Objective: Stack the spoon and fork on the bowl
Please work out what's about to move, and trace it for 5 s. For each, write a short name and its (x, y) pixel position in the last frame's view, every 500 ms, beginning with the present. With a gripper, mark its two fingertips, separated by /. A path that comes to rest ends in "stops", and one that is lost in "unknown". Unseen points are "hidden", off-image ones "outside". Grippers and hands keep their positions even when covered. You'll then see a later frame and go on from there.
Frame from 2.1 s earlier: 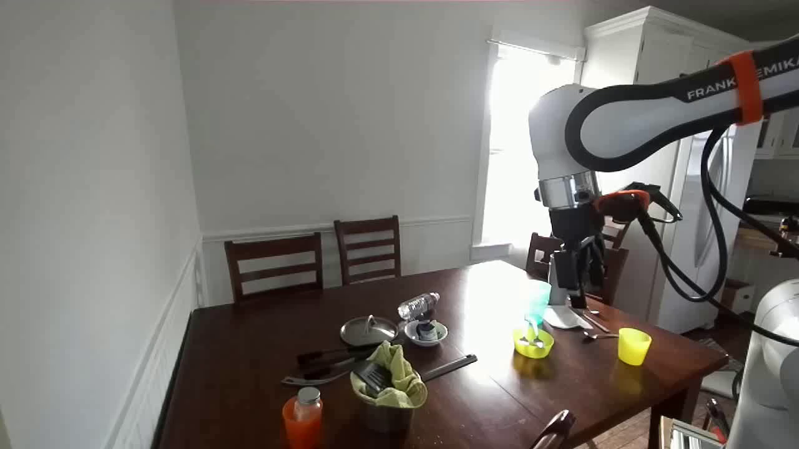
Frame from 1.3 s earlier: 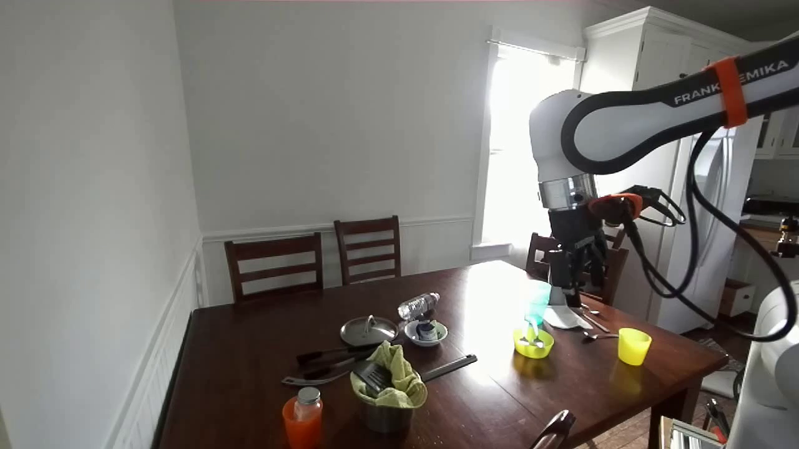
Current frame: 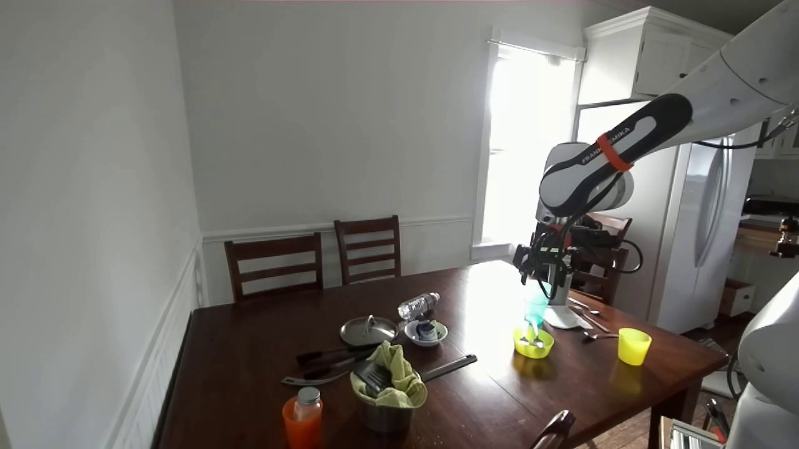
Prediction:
gripper: (559, 285)/(524, 283) (564, 291)/(529, 287) (559, 301)/(526, 295) (551, 311)/(519, 306) (548, 319)/(518, 314) (552, 324)/(522, 318) (547, 330)/(519, 324) (537, 333)/(522, 329) stops

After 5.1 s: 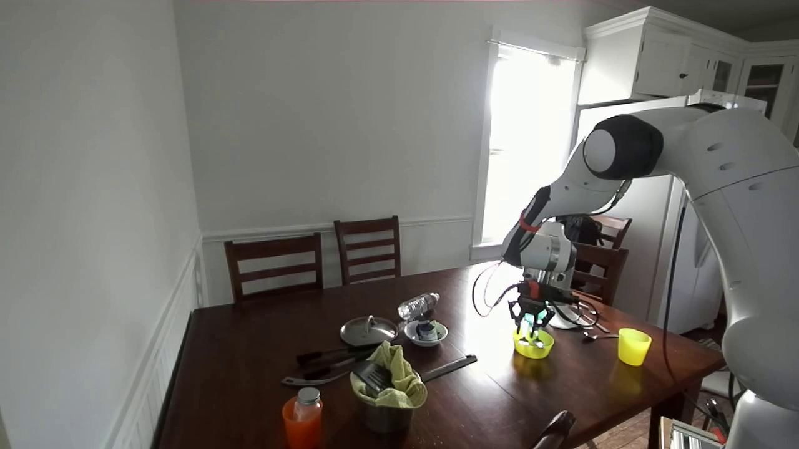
gripper: (531, 336)/(519, 333) (528, 336)/(519, 334) (524, 335)/(521, 334) (524, 325)/(520, 324) (530, 314)/(527, 313) (534, 319)/(530, 318) (533, 329)/(530, 328) (533, 332)/(529, 331) (538, 333)/(524, 331) stops

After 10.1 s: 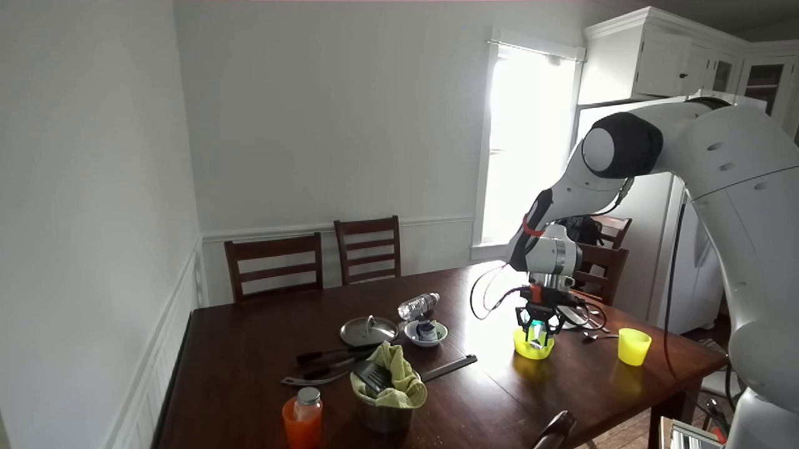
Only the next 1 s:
gripper: (545, 344)/(528, 340) (550, 336)/(519, 329) (556, 309)/(526, 304)

